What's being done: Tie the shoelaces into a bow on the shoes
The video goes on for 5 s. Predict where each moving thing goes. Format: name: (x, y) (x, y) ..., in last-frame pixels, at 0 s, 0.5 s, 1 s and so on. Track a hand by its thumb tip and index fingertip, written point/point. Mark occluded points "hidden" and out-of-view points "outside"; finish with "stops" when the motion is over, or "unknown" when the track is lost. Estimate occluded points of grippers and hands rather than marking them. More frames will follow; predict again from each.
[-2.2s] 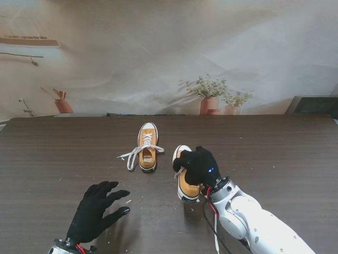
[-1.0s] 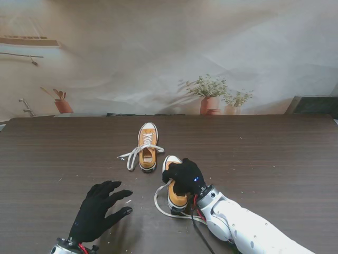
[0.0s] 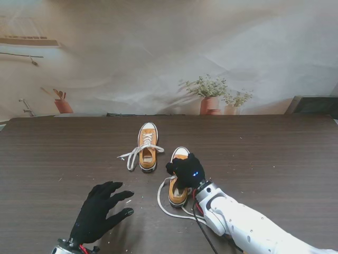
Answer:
left black-gloved robot hand: (133, 211)/(134, 193) (133, 211)/(134, 194) (133, 211)/(134, 194) (133, 208)/(134, 192) (136, 202)/(136, 185) (136, 200)/(135, 184) (136, 203)/(136, 186) (138, 204)/(137, 187) (138, 204)/(138, 187) stops
right black-gloved robot hand: (177, 187)/(170, 173) (175, 188)/(171, 170) (173, 190)/(173, 169) (179, 189)/(183, 168) (194, 186)/(200, 167) (196, 192)/(201, 174) (187, 197)/(191, 183) (187, 194)/(190, 185) (190, 188)/(192, 184) (189, 182)/(191, 181) (191, 176)/(193, 177)

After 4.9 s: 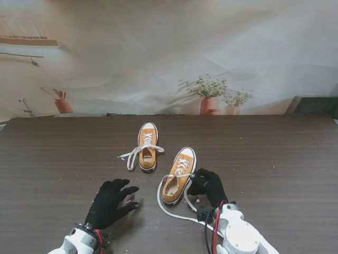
left black-gloved robot hand: (139, 205)/(139, 188) (141, 206)/(141, 189) (143, 200)/(140, 184) (151, 187)/(149, 171) (160, 180)/(162, 166) (165, 180)/(169, 168) (168, 179)/(172, 169) (166, 178)/(170, 169) (165, 178)/(167, 169) (167, 180)/(167, 170) (167, 183)/(169, 169)
right black-gloved robot hand: (191, 176)/(193, 176) (192, 176)/(193, 180) (197, 179)/(197, 184) (201, 182)/(201, 188) (203, 183)/(203, 189) (204, 183)/(204, 190) (204, 184)/(203, 191) (204, 185)/(203, 191) (203, 185)/(202, 192) (200, 186)/(200, 194) (200, 187)/(199, 195)

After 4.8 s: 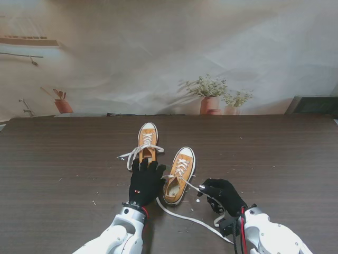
white shoelace: (189, 195) (189, 195) (189, 194) (189, 194) (189, 195) (187, 194) (183, 192) (180, 188) (178, 186) (179, 183) (179, 181)
left black-gloved robot hand: (165, 180)/(165, 168) (166, 182)/(168, 169) (165, 179)/(167, 169) (164, 177)/(165, 169) (169, 178)/(166, 174) (167, 172)/(161, 172) (161, 165)/(154, 167) (154, 163)/(147, 164) (149, 164)/(147, 160) (154, 170)/(157, 158) (163, 173)/(166, 161)
right black-gloved robot hand: (200, 187)/(199, 195) (200, 187)/(199, 195) (200, 187)/(199, 195) (201, 187)/(200, 195) (198, 189)/(197, 198) (197, 189)/(196, 198) (197, 194)/(197, 196) (203, 192)/(203, 189) (206, 189)/(207, 183) (209, 178)/(205, 170) (205, 173)/(195, 166)

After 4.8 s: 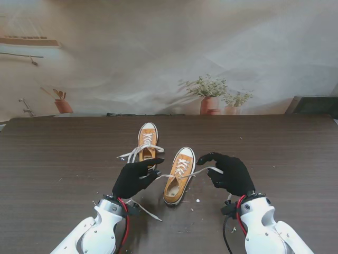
white shoelace: (179, 181) (179, 181) (180, 181) (180, 180) (179, 178) (177, 177) (173, 178) (170, 178) (168, 176) (167, 174) (166, 174)
left black-gloved robot hand: (160, 173)/(164, 160) (168, 174)/(171, 164) (177, 175)/(178, 167) (182, 174)/(182, 169) (183, 173)/(181, 169) (178, 172)/(176, 169) (162, 172)/(161, 168) (153, 170)/(151, 167) (151, 169)/(149, 165) (151, 163)/(150, 159) (152, 160)/(151, 155)
right black-gloved robot hand: (208, 172)/(198, 163) (200, 175)/(191, 171) (192, 177)/(185, 178) (190, 178)/(183, 176) (196, 176)/(187, 161) (191, 178)/(183, 155) (183, 180)/(180, 154) (184, 177)/(186, 151) (184, 173)/(187, 148) (186, 163)/(185, 150) (188, 157)/(186, 157)

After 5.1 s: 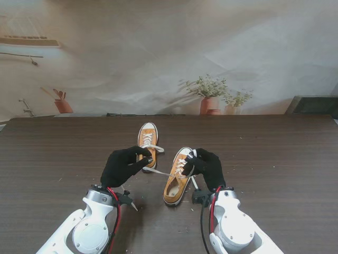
white shoelace: (166, 174) (166, 175) (168, 168) (175, 163) (181, 160) (184, 161) (183, 166) (183, 167) (182, 168) (181, 168) (178, 167)
left black-gloved robot hand: (152, 160)/(151, 156) (152, 161)/(152, 156) (160, 148)/(160, 143) (187, 130)/(187, 126) (211, 117)/(211, 113) (216, 117)/(217, 111) (204, 119)/(204, 107) (169, 136)/(171, 125) (163, 157)/(168, 144) (170, 166)/(181, 150) (165, 151)/(173, 148)
right black-gloved robot hand: (187, 156)/(186, 158) (180, 161)/(183, 157) (174, 161)/(177, 157) (168, 168)/(170, 161) (165, 172)/(168, 163) (170, 169)/(173, 160) (170, 167)/(174, 158) (170, 163)/(174, 156) (168, 163)/(172, 155) (166, 165)/(171, 156) (164, 168)/(170, 160)

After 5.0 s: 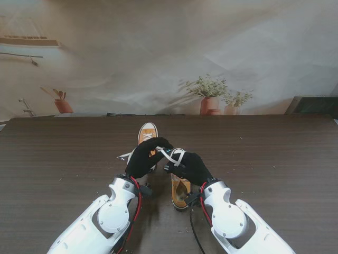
left black-gloved robot hand: (165, 151)/(173, 148) (156, 158)/(160, 154) (155, 173)/(156, 162) (154, 178)/(154, 164) (154, 168)/(155, 156) (165, 164)/(164, 155) (171, 176)/(168, 166) (163, 174)/(163, 164) (149, 162)/(152, 155) (158, 160)/(162, 149) (166, 167)/(163, 152)
right black-gloved robot hand: (164, 168)/(170, 160) (166, 164)/(171, 156) (164, 159)/(169, 152) (164, 157)/(168, 151) (165, 157)/(168, 152) (167, 155)/(170, 153) (167, 155)/(170, 153) (164, 157)/(166, 152) (161, 159)/(163, 154) (160, 163)/(162, 157) (160, 164)/(161, 159)

